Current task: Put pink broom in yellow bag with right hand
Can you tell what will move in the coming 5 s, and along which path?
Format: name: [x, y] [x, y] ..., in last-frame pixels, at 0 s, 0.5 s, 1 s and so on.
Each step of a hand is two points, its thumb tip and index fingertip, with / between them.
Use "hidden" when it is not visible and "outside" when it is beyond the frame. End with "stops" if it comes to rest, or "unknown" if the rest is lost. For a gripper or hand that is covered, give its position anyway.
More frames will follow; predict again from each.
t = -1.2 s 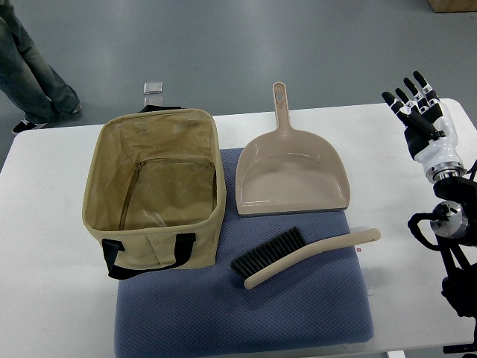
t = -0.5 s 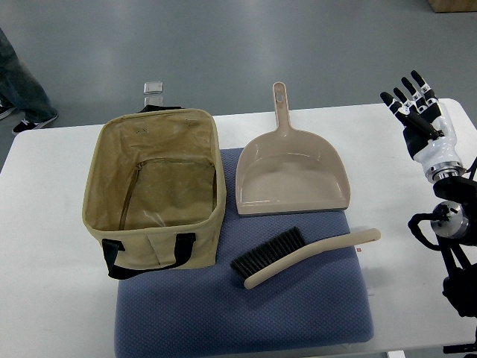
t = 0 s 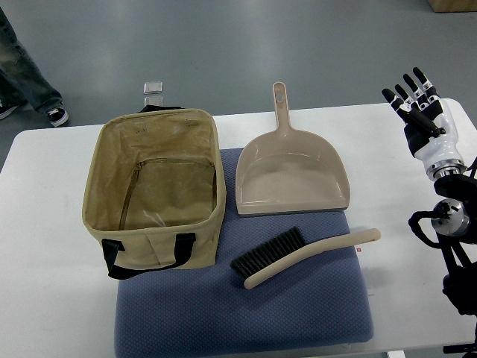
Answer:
white and black robot hand: [384, 91]/[415, 69] [379, 93]/[410, 70] [375, 94]/[405, 70] [371, 96]/[400, 67] [365, 113]/[386, 72] [348, 183]/[337, 124] [346, 211]/[328, 165] [344, 239]/[320, 207] [339, 253]/[313, 227] [335, 254]/[313, 235] [332, 249]/[315, 236]

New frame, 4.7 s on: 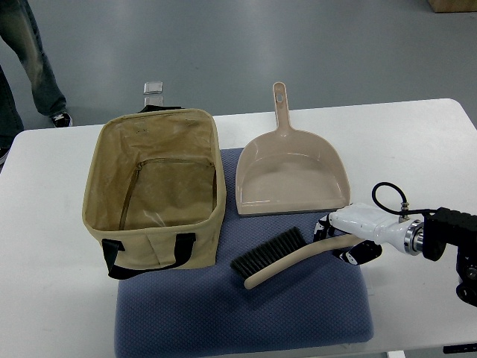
pink broom with black bristles: [295, 255] [293, 254] [316, 203] [328, 120] [250, 108] [178, 139] [179, 169] stops
white and black robot hand: [334, 253]/[315, 239] [331, 247]/[316, 234] [354, 191]/[342, 180] [374, 111]/[363, 99] [296, 87]/[282, 76] [219, 105]/[203, 96] [205, 131]/[178, 115] [220, 127]/[175, 83] [271, 106]/[251, 42] [315, 95]/[338, 47] [364, 98]/[399, 72]

